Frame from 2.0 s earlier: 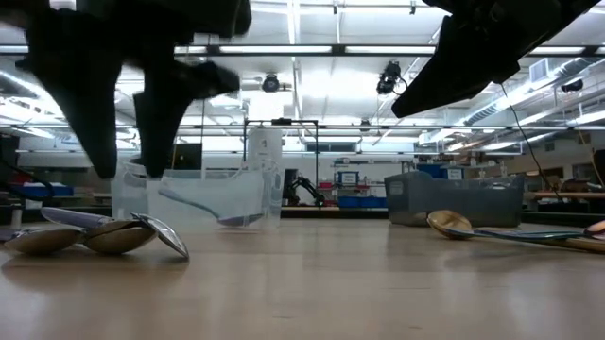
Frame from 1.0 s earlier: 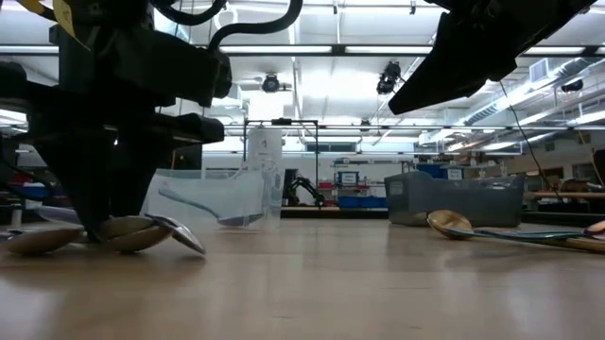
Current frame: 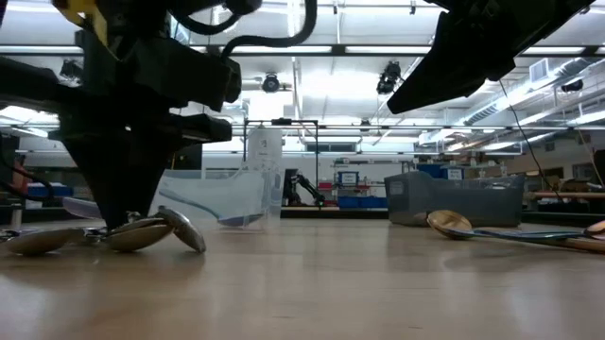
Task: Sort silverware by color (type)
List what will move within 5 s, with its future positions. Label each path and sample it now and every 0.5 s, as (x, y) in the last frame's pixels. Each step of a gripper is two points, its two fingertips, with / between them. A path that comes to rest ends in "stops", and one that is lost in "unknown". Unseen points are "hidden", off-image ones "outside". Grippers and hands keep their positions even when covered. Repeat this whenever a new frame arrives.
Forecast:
lavender-handled silver spoon: (137, 220) (169, 164) (188, 150) (205, 146) (222, 143) hidden hidden hidden hidden hidden hidden
robot's left gripper: (131, 230)/(118, 232) (163, 178)/(154, 179) (191, 130)/(186, 131) (211, 140)/(207, 141) (218, 146)/(214, 148) (209, 159)/(206, 160) (218, 175)/(215, 176) (217, 192)/(214, 193) (218, 194)/(213, 195) (221, 169)/(212, 172) (229, 130)/(221, 132)

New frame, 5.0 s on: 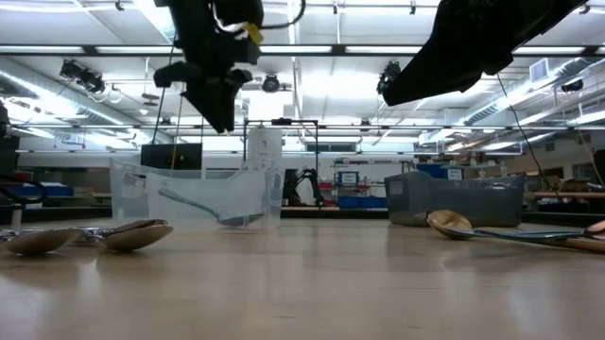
lavender-handled silver spoon: (34, 241) (34, 241) (34, 241) (34, 241) (34, 241) (32, 242) (43, 240) (62, 190) (109, 223) (115, 232) (115, 232)
lavender-handled silver spoon: (97, 236) (97, 236) (97, 236) (97, 236) (97, 236) (97, 236) (97, 236) (97, 236) (90, 235) (85, 240) (85, 240)
robot's left gripper: (229, 130)/(221, 132) (208, 116)/(195, 113) (150, 129)/(127, 123) (82, 164)/(46, 159) (53, 199)/(12, 198) (13, 250)/outside outside (41, 197)/(23, 197) (110, 149)/(110, 149) (130, 181)/(114, 180) (118, 203)/(97, 204)
robot's right gripper: (386, 100)/(387, 103) (387, 101)/(388, 105) (378, 104)/(379, 106) (357, 99)/(358, 100) (350, 107)/(352, 108) (348, 103)/(349, 105) (348, 103)/(349, 105) (354, 104)/(355, 106) (362, 102)/(363, 105) (367, 98)/(367, 102) (365, 97)/(366, 101)

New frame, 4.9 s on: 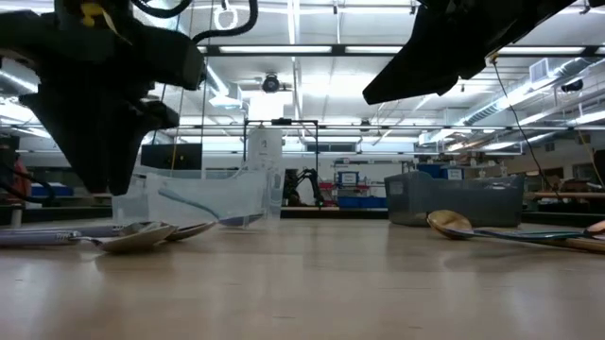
lavender-handled silver spoon: (115, 232) (115, 232) (114, 233) (113, 233) (119, 195) (159, 126) (188, 130) (207, 140) (208, 147) (217, 151) hidden
robot's left gripper: (120, 195)/(99, 194) (114, 222)/(90, 226) (97, 255)/(85, 260) (102, 239)/(95, 242) (113, 199)/(106, 200) (150, 134)/(144, 132) (186, 129)/(182, 129) (200, 141)/(197, 142) (200, 147)/(197, 148) (214, 152)/(210, 153) (213, 179)/(210, 180)
robot's right gripper: (365, 98)/(366, 102) (359, 101)/(360, 103) (356, 99)/(357, 102) (356, 99)/(357, 101) (356, 97)/(357, 100) (363, 93)/(363, 97) (367, 83)/(367, 89) (375, 75)/(375, 82) (378, 72)/(378, 79) (386, 62)/(386, 70) (387, 62)/(387, 71)

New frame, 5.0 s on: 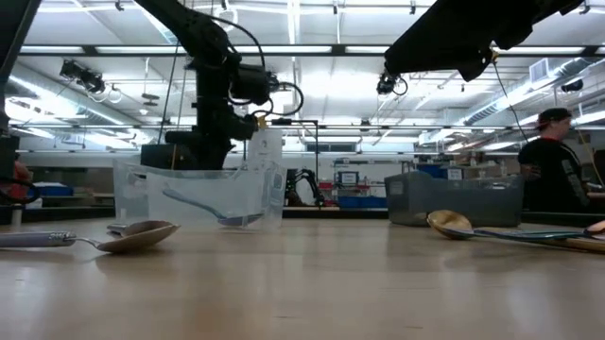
robot's left gripper: (213, 179)/(210, 180) (209, 196)/(199, 198) (216, 177)/(206, 180) (231, 149)/(223, 153) (230, 143)/(220, 144) (220, 136)/(209, 135) (204, 128)/(193, 124) (186, 149)/(164, 149) (151, 201)/(120, 204) (145, 224)/(111, 229) (128, 239)/(99, 242)
robot's right gripper: (387, 62)/(387, 71) (387, 62)/(387, 70) (387, 62)/(387, 71) (376, 76)/(376, 81) (363, 96)/(364, 99) (360, 99)/(361, 102) (359, 101)/(359, 102) (358, 101)/(357, 103) (357, 98)/(356, 100) (354, 92)/(353, 95) (355, 86)/(355, 90)

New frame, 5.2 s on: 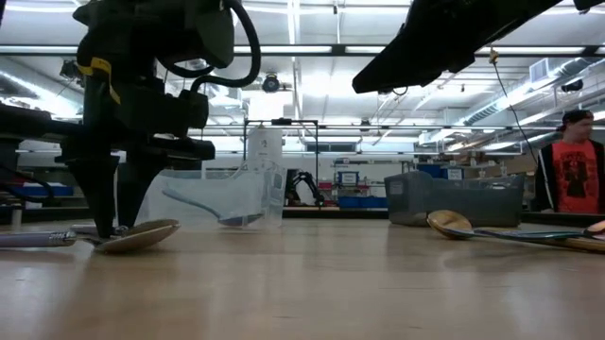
lavender-handled silver spoon: (128, 230) (128, 225) (121, 230) (121, 230) (121, 230) (116, 231) (126, 198) (151, 171) (176, 144) (196, 134) (211, 137)
robot's left gripper: (117, 242)/(103, 244) (122, 229)/(111, 230) (120, 213)/(119, 213) (138, 213)/(115, 214) (126, 246)/(103, 250) (128, 240)/(125, 241) (137, 203)/(134, 203) (165, 130)/(162, 129) (189, 128)/(188, 128) (210, 137)/(209, 137) (227, 136)/(226, 136)

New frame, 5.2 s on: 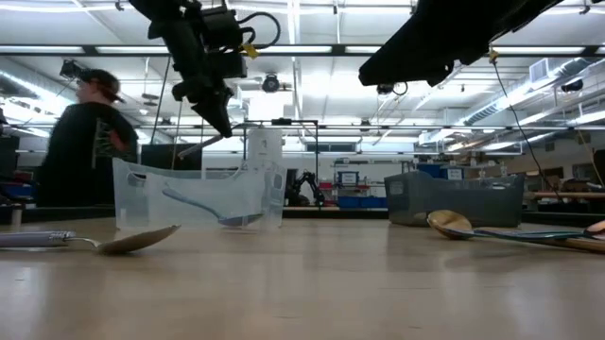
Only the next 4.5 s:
lavender-handled silver spoon: (217, 138) (216, 164) hidden hidden hidden hidden hidden hidden hidden hidden
robot's left gripper: (229, 136)/(228, 136) (218, 164)/(218, 164) (215, 178)/(215, 179) (211, 182)/(212, 182) (233, 161)/(233, 161) (244, 149)/(243, 148) (229, 145)/(225, 141) (221, 140)/(214, 135) (211, 137)/(203, 131) (187, 142)/(177, 136)
robot's right gripper: (362, 77)/(361, 83) (372, 66)/(372, 73) (372, 66)/(372, 73) (372, 66)/(372, 73) (379, 88)/(378, 93) (440, 162)/(437, 164) (520, 185)/(508, 186) (539, 201)/(517, 202) (547, 214)/(528, 214) (558, 235)/(538, 233)

